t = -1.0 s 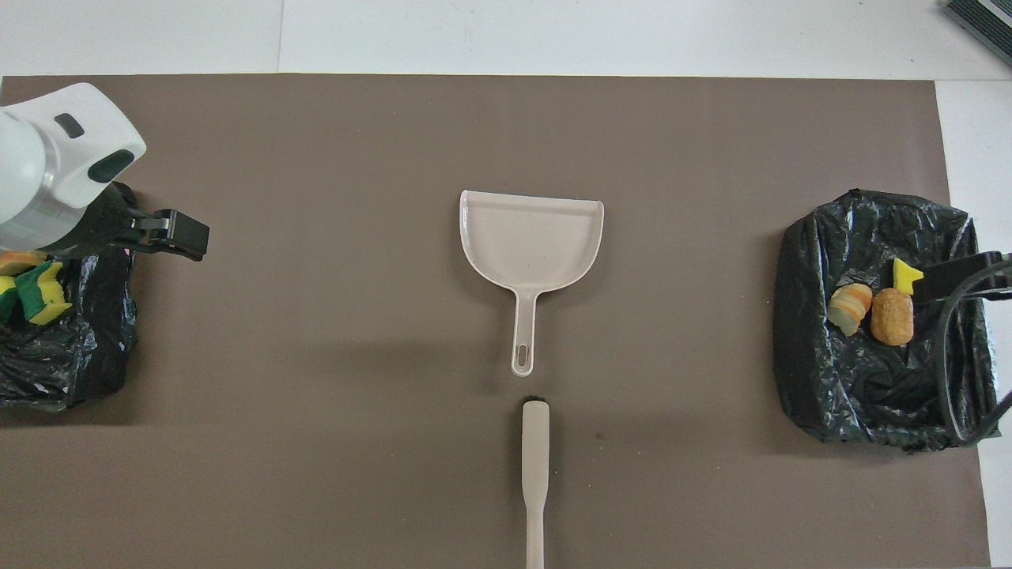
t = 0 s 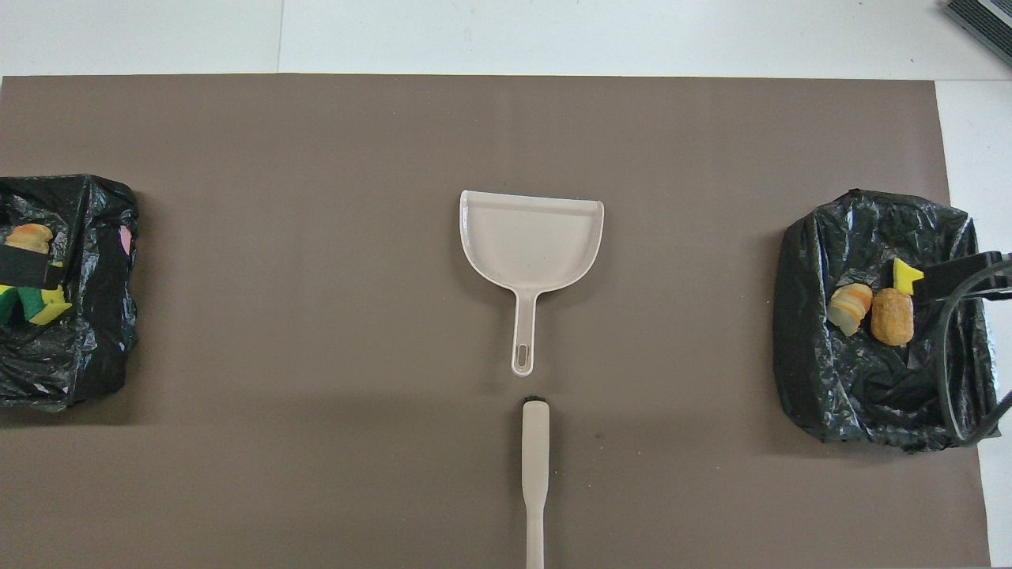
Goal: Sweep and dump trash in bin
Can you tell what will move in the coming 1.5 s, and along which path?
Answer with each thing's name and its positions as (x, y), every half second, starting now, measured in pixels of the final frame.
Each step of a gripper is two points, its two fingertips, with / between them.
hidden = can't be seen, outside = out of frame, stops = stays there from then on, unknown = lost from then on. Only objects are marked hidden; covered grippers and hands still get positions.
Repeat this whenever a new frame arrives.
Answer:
robot's left gripper: (44, 278)/outside (18, 281)/outside (27, 322)/outside (17, 318)/outside

